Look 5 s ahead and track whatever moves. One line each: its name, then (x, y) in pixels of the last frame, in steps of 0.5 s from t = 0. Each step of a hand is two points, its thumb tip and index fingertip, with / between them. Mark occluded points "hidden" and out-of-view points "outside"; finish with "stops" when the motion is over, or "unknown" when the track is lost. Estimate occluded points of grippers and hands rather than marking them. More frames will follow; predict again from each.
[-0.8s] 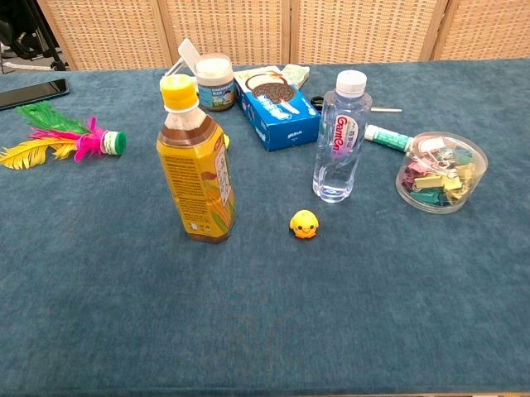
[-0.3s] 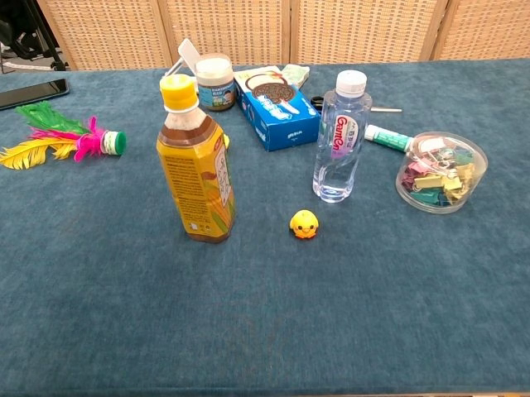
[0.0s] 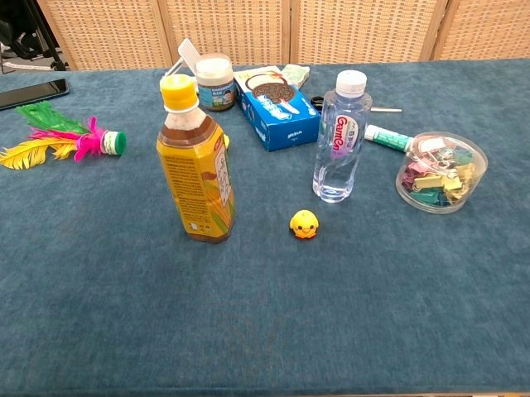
colorful feather shuttlecock: (65, 138) (65, 138) (65, 138) (65, 138) (65, 138) (65, 138) (64, 138) (60, 138) (70, 126) (67, 101) (62, 90)
black robot hand: outside outside outside outside outside (28, 114)/(35, 98) (26, 119)/(29, 104) (20, 119)/(21, 104) (26, 96)/(26, 84) (35, 62)/(33, 49) (42, 52)/(41, 36)

